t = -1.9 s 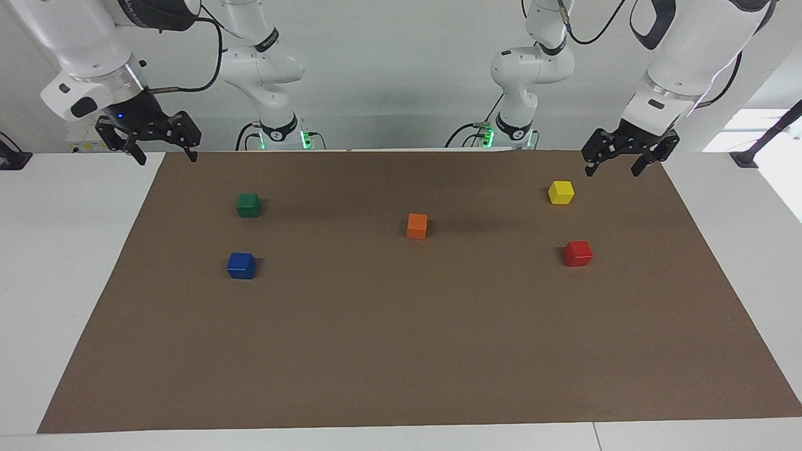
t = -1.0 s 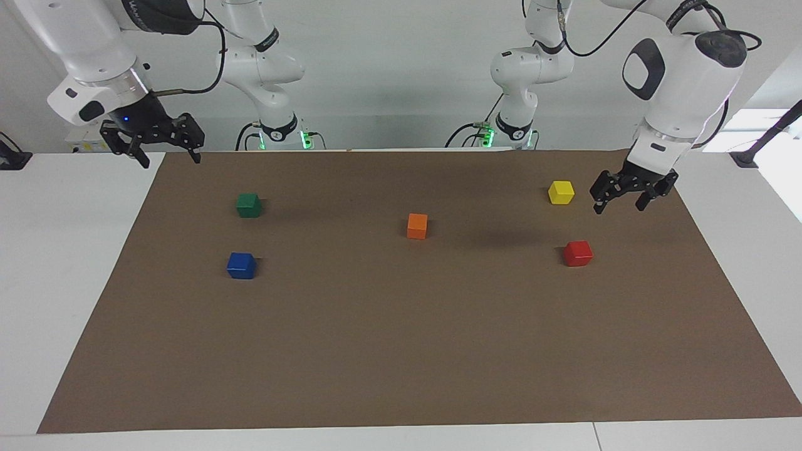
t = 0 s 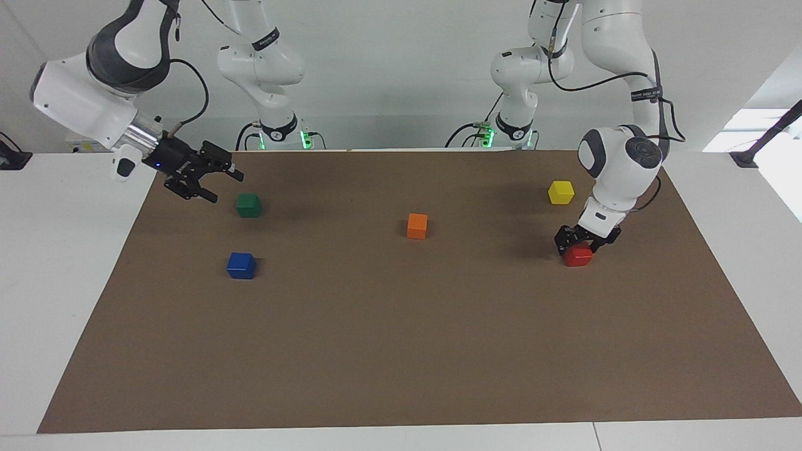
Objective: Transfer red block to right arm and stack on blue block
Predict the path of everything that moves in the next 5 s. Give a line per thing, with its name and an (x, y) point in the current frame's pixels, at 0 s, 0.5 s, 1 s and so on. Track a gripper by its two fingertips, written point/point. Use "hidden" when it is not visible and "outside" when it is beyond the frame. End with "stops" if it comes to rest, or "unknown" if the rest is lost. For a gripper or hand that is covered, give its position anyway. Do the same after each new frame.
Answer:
red block: (578, 253) (576, 250) (549, 212) (481, 147) (419, 121) (384, 121) stops
robot's left gripper: (563, 254)/(591, 251) (564, 255)/(582, 254) (544, 220)/(561, 214) (480, 146)/(491, 136) (400, 127)/(403, 111) (376, 131)/(377, 115) (376, 139)/(377, 124) stops
robot's right gripper: (219, 199)/(243, 179) (261, 189)/(268, 160) (309, 166)/(299, 135) (340, 150)/(315, 123) (371, 143)/(344, 119) (387, 146)/(361, 122) (392, 140)/(365, 117) (390, 140)/(361, 119) (393, 135)/(368, 117) (395, 129)/(377, 117) (395, 128)/(378, 117)

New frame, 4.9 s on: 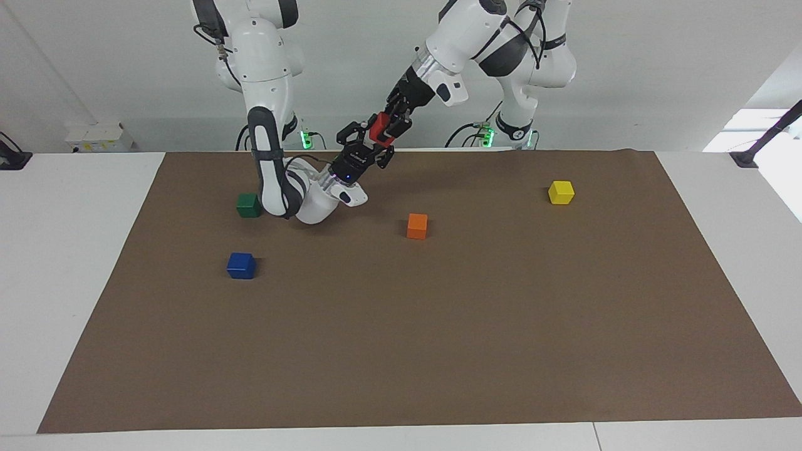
red block: (383, 128) (383, 128) (379, 127) (364, 127) (349, 131) (338, 135) (318, 143) (283, 165) (253, 199) (239, 228) (236, 242)
robot's left gripper: (379, 138)/(379, 123) (403, 137)/(402, 110) (470, 153)/(473, 129) (556, 174)/(566, 156) (587, 173)/(611, 159) (605, 181)/(647, 174) (604, 173)/(647, 169) (582, 166)/(625, 164) (590, 169)/(634, 167) (592, 172)/(636, 170) (596, 173)/(640, 172)
robot's right gripper: (395, 129)/(378, 117) (396, 128)/(378, 116) (396, 129)/(378, 116) (375, 125)/(357, 110) (359, 124)/(346, 104) (346, 129)/(347, 108) (320, 145)/(330, 128) (276, 169)/(293, 156) (244, 193)/(267, 188) (227, 227)/(249, 226) (229, 239)/(250, 238)

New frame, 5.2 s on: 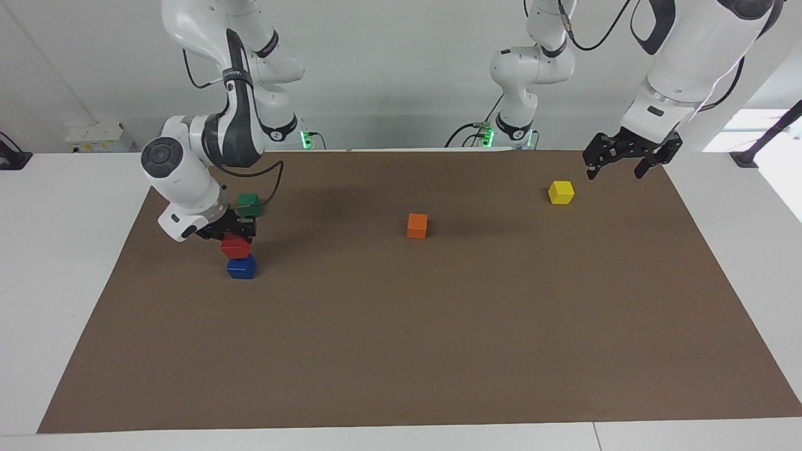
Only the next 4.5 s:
robot's right gripper: (227, 241)/(248, 240) (224, 244)/(245, 242) (225, 250)/(246, 248) (224, 251)/(245, 251) (217, 250)/(251, 250) (206, 246)/(244, 245) (172, 215)/(218, 210) (156, 164)/(203, 160) stops

